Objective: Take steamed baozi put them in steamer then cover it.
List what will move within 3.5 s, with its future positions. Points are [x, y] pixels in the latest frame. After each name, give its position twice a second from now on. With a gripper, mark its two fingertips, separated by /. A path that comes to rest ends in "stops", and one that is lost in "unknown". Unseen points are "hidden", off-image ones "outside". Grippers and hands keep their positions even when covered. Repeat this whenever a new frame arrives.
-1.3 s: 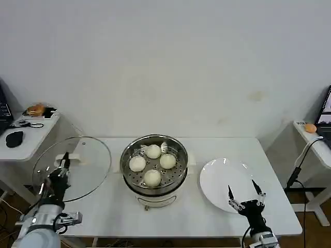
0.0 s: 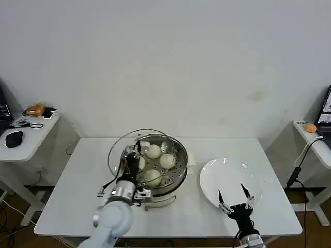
glass lid with white handle: [143, 159] [149, 159] [153, 160] stops
robot's left gripper: [142, 143]/[142, 143] [153, 146]/[153, 146] [156, 148]/[156, 148] [157, 148]/[157, 148] [156, 141]/[158, 154] [154, 141]/[156, 155] [137, 145]/[145, 158] [85, 167]/[106, 174]
robot's right gripper: [221, 188]/[240, 183] [219, 189]/[238, 184] [219, 189]/[237, 184] [217, 190]/[236, 185] [215, 190]/[234, 185] [214, 191]/[233, 185] [216, 194]/[234, 188] [214, 196]/[232, 191]

